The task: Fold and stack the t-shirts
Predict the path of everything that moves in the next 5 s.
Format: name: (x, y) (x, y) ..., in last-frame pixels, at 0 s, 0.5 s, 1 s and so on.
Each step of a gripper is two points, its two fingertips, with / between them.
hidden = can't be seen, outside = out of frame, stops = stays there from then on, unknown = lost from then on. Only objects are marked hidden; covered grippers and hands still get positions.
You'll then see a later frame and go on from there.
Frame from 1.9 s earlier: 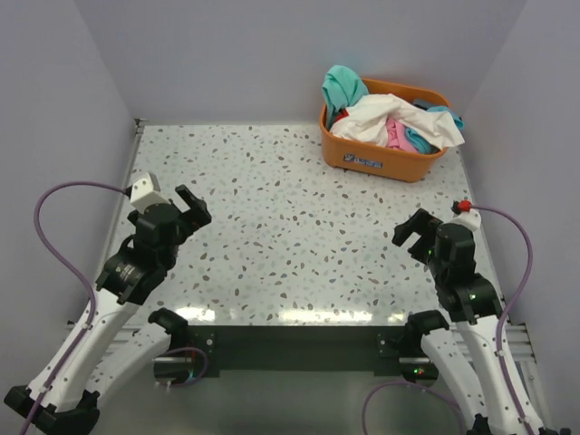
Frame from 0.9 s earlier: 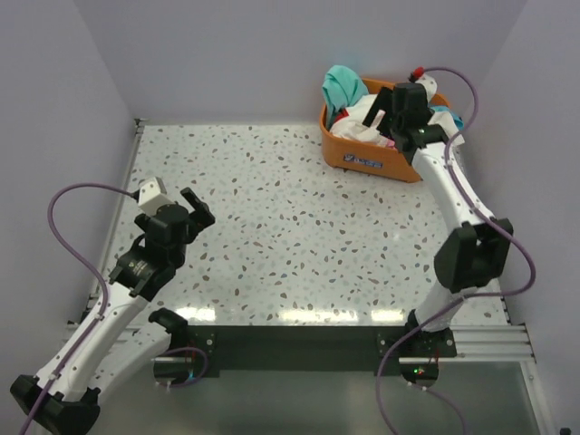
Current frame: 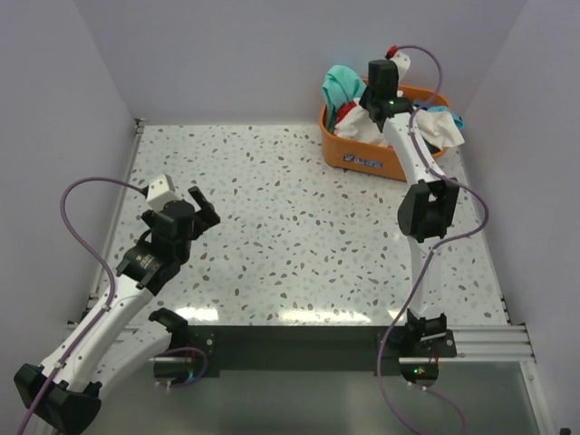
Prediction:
white t-shirt with red Coca-Cola print: (390, 121) (381, 77) (272, 153) (291, 253) (301, 255) (302, 249) (293, 232) (289, 224) (291, 223) (298, 220) (313, 212)
robot's left gripper: (181, 220)/(211, 204) (184, 218)/(213, 203) (181, 221)/(209, 204) (174, 240)/(202, 220) (210, 271)/(238, 259) (220, 252)/(248, 242) (205, 217)/(231, 203) (209, 267)/(236, 255) (233, 268)/(235, 267) (230, 223)/(230, 223) (165, 167)/(166, 167)
robot's right gripper: (372, 95)/(372, 95) outside (279, 40)/(279, 40) (372, 212)/(400, 219) (360, 242)/(390, 249) (342, 241)/(370, 246) (320, 218)/(348, 222) (387, 229)/(414, 244) (374, 228)/(390, 238) (389, 206)/(389, 206) (463, 156)/(463, 156)

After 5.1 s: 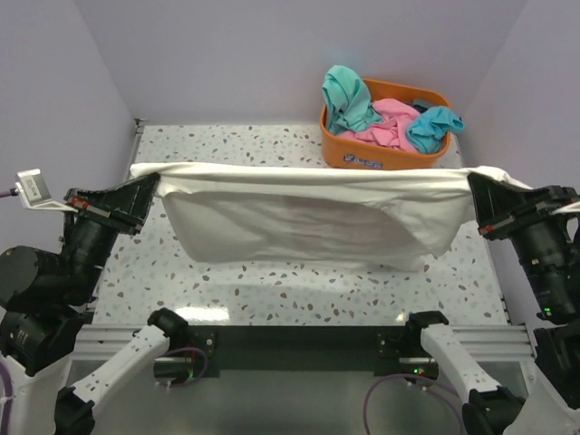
white t-shirt with red Coca-Cola print: (317, 210) (306, 238) (301, 252) (300, 257) (300, 247) (299, 229) stops
robot's left gripper: (155, 171)/(155, 171) (179, 165)/(180, 165) (169, 205)/(196, 186) (192, 262)/(217, 246) (202, 220)/(225, 205) (192, 220)/(217, 204) (193, 275)/(216, 256) (210, 259)/(214, 255) (207, 255)/(207, 255) stops
robot's right gripper: (474, 167)/(474, 167) (388, 151)/(388, 151) (353, 175)/(382, 182) (358, 247)/(386, 255) (347, 219)/(374, 227) (346, 205)/(373, 212) (364, 244)/(392, 254) (370, 265)/(396, 279) (377, 278)/(402, 297) (371, 289)/(393, 307) (368, 302)/(385, 316)

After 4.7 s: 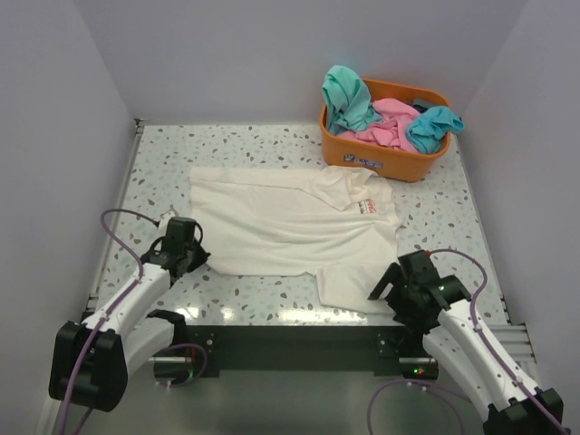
white t-shirt with red Coca-Cola print: (299, 230) (299, 230) (299, 213) (301, 214) (300, 240) (295, 260) (296, 257) (297, 254) (297, 260) stops
robot's left gripper: (204, 256)/(204, 256) (204, 256)/(204, 256) (196, 220)/(196, 220) (123, 143)/(123, 143) (113, 142)/(113, 142) (201, 170)/(201, 170) (217, 178)/(217, 178) (210, 179)/(210, 179) (206, 202)/(206, 202) (191, 225)/(209, 217) (182, 204)/(209, 189)
robot's right gripper: (370, 298)/(393, 317) (373, 304)/(375, 306) (385, 229)/(385, 229) (504, 173)/(504, 173) (567, 150)/(567, 150) (383, 127)/(383, 127) (367, 147)/(367, 147) (380, 177)/(380, 177) (386, 217)/(386, 217) (380, 244)/(389, 247) (365, 231)/(395, 238)

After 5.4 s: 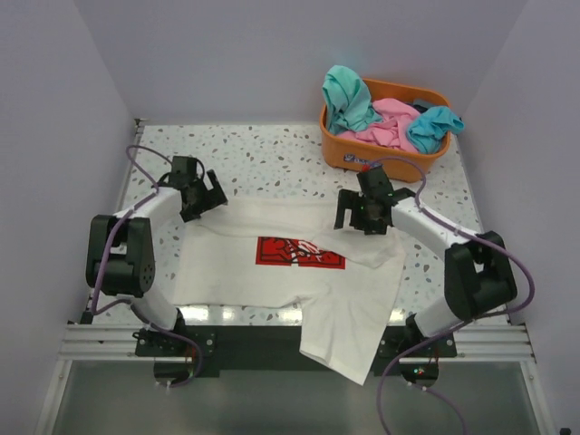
white t-shirt with red Coca-Cola print: (296, 263) (297, 262) (299, 262) (299, 262) (298, 263) (298, 263) (298, 263) (299, 255) (302, 242) stops
robot's left gripper: (201, 215)/(226, 202) (187, 223)/(213, 210) (192, 230)/(213, 217) (202, 227)/(202, 227) (189, 217)/(195, 214) (178, 228)/(205, 213) (200, 223)/(224, 209) (200, 213)/(224, 200) (201, 202)/(225, 188) (186, 240)/(211, 221) (211, 293)/(237, 274)
robot's right gripper: (336, 227)/(364, 231) (356, 230)/(382, 240) (354, 228)/(381, 238) (355, 228)/(381, 238) (354, 228)/(380, 237) (354, 228)/(381, 237) (350, 226)/(377, 231) (341, 210)/(368, 212) (340, 200)/(368, 202) (338, 211)/(368, 213) (350, 232)/(380, 236)

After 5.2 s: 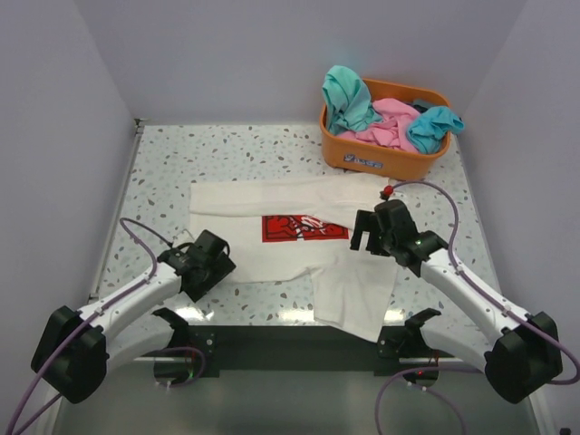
white t-shirt with red Coca-Cola print: (302, 241) (300, 242) (299, 243) (299, 244) (299, 244) (297, 236) (296, 228) (295, 217) (292, 214) stops
robot's left gripper: (206, 291)/(229, 270) (187, 287)/(202, 271) (193, 278)/(194, 277) (195, 277)/(195, 277) (196, 277)/(196, 277) (200, 272)/(200, 272) (198, 252)/(198, 252) (193, 235)/(193, 235) (192, 220)/(192, 220) (182, 222)/(200, 205) (186, 212)/(207, 190)
robot's right gripper: (352, 240)/(382, 245) (357, 251)/(387, 256) (342, 292)/(373, 288) (342, 339)/(367, 323) (359, 335)/(362, 334) (354, 293)/(354, 293) (357, 240)/(357, 240) (360, 198)/(360, 198) (364, 184)/(364, 184) (353, 179)/(362, 178) (343, 194)/(373, 194)

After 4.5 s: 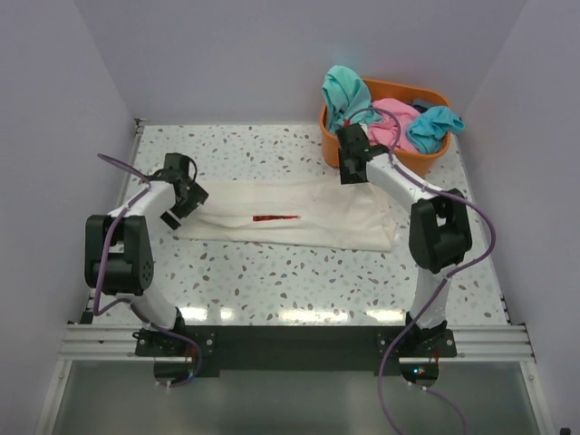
white t-shirt with red Coca-Cola print: (290, 214) (290, 214) (287, 214) (270, 205) (259, 200) (272, 217) (276, 223) (275, 224) (274, 222) (266, 208) (266, 208)
robot's left gripper: (181, 223)/(201, 204) (189, 212)/(210, 191) (196, 224)/(219, 207) (201, 245)/(226, 230) (227, 256)/(251, 242) (271, 296)/(294, 283) (284, 301)/(313, 293) (241, 268)/(269, 254) (210, 279)/(237, 264) (221, 282)/(247, 269) (215, 284)/(241, 270)
robot's right gripper: (351, 179)/(364, 178) (343, 197)/(373, 197) (327, 216)/(355, 213) (268, 193)/(293, 183) (253, 184)/(273, 170) (265, 168)/(286, 158) (260, 170)/(280, 159) (265, 172)/(292, 164) (279, 194)/(306, 189) (268, 178)/(292, 167) (263, 185)/(286, 170)

